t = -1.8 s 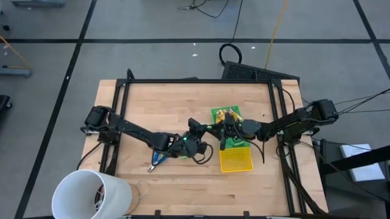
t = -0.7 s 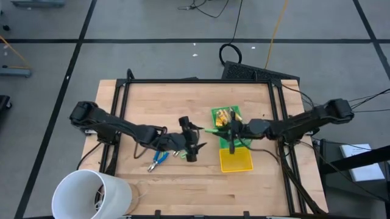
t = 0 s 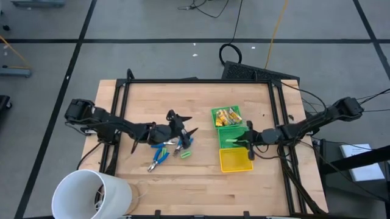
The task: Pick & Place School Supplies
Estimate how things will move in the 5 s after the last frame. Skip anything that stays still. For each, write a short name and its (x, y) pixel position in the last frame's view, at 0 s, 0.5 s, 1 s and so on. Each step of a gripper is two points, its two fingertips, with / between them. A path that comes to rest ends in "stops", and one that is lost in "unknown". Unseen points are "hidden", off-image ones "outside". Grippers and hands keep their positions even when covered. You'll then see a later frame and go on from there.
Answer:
blue-handled pliers: (158, 161) (158, 161) (158, 161) (158, 161) (158, 161) (158, 161) hidden hidden hidden hidden (193, 155)
robot's left gripper: (193, 118)/(198, 128) (194, 118)/(199, 128) (194, 119)/(199, 129) (195, 120)/(199, 130) (193, 137)/(195, 149) (169, 144)/(174, 154) (159, 156)/(165, 165) (158, 158)/(162, 167) (160, 161)/(161, 163) (167, 157)/(168, 159) (192, 157)/(192, 159)

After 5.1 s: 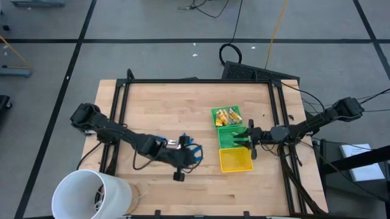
blue-handled pliers: (193, 155) (204, 160) (205, 157) (204, 153) (204, 153) (207, 152) (215, 154) (225, 156) (234, 158) stops
robot's left gripper: (197, 159)/(197, 161) (208, 167)/(207, 169) (208, 163)/(207, 165) (207, 158)/(206, 160) (207, 158)/(207, 160) (208, 149)/(207, 157) (202, 144)/(200, 155) (203, 136)/(203, 144) (204, 134)/(205, 140) (204, 135)/(204, 142) (180, 138)/(181, 144)
robot's right gripper: (234, 141)/(234, 138) (231, 146)/(230, 139) (213, 154)/(211, 144) (208, 153)/(206, 144) (206, 148)/(206, 144) (207, 147)/(207, 145) (225, 154)/(225, 153) (236, 152)/(236, 150) (235, 154)/(234, 151) (236, 156)/(234, 147) (240, 152)/(238, 143)

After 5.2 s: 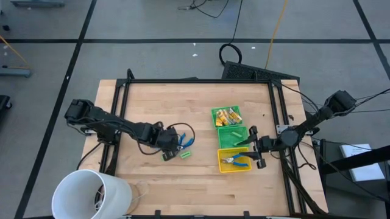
blue-handled pliers: hidden (163, 142) (163, 141) (168, 137) (190, 137) (200, 149) (207, 152) (208, 142) stops
robot's left gripper: (170, 139)/(172, 143) (153, 142)/(157, 147) (156, 144)/(158, 150) (161, 139)/(161, 140) (193, 141)/(193, 143) (204, 155)/(203, 157) (207, 159)/(206, 161) (207, 141)/(207, 143) (207, 141)/(207, 143) (207, 141)/(207, 143) (207, 139)/(207, 147)
robot's right gripper: (238, 153)/(237, 145) (239, 155)/(237, 148) (239, 156)/(237, 148) (239, 155)/(237, 148) (239, 155)/(237, 147) (232, 148)/(232, 139) (218, 155)/(217, 146) (214, 149)/(214, 136) (212, 143)/(212, 133) (212, 142)/(212, 138) (212, 141)/(212, 137)

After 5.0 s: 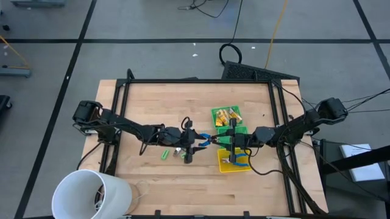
blue-handled pliers: (208, 139) (217, 145) (229, 155) (235, 160) (236, 160) (235, 160) (236, 161) stops
robot's left gripper: (207, 139)/(207, 147) (202, 136)/(202, 148) (197, 134)/(197, 146) (196, 132)/(198, 144) (196, 130)/(198, 143) (196, 129)/(198, 142) (196, 129)/(198, 142) (196, 129)/(198, 142) (197, 129)/(199, 141) (198, 128)/(200, 141) (191, 130)/(194, 141)
robot's right gripper: (212, 141)/(212, 137) (217, 143)/(217, 139) (232, 161)/(231, 158) (240, 158)/(239, 155) (238, 160)/(237, 157) (235, 159)/(235, 156) (236, 162)/(234, 154) (239, 159)/(238, 150) (242, 161)/(239, 153) stops

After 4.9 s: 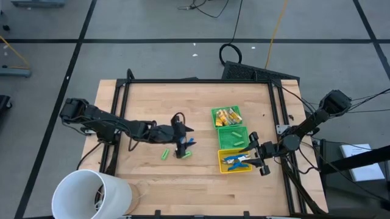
blue-handled pliers: (182, 145) (182, 145) (182, 145) (182, 145) (184, 145) (189, 144) (195, 143) (199, 144) (204, 145) stops
robot's left gripper: (195, 130)/(197, 142) (180, 135)/(184, 145) (175, 145)/(180, 154) (172, 145)/(177, 154) (173, 147)/(176, 152) (176, 144)/(177, 147) (191, 143)/(192, 147) (198, 144)/(199, 148) (203, 145)/(203, 149) stops
robot's right gripper: (241, 161)/(239, 153) (240, 162)/(238, 154) (240, 162)/(238, 154) (240, 162)/(238, 154) (240, 162)/(237, 155) (240, 162)/(237, 155) (239, 162)/(237, 154) (235, 151)/(235, 144) (224, 142)/(226, 133) (212, 142)/(212, 133) (208, 143)/(208, 136)

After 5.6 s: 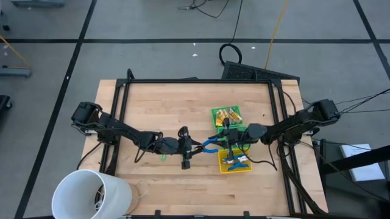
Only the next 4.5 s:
blue-handled pliers: (207, 145) (217, 151) (227, 157) (235, 161) stops
robot's left gripper: (202, 144)/(203, 150) (202, 142)/(203, 152) (202, 142)/(203, 152) (202, 142)/(203, 152) (202, 141)/(203, 151) (201, 141)/(203, 151) (201, 141)/(203, 151) (201, 141)/(203, 150) (202, 135)/(204, 144) (186, 144)/(190, 152)
robot's right gripper: (208, 141)/(208, 140) (222, 147)/(221, 145) (237, 157)/(237, 155) (239, 157)/(239, 155) (236, 157)/(235, 155) (236, 160)/(235, 152) stops

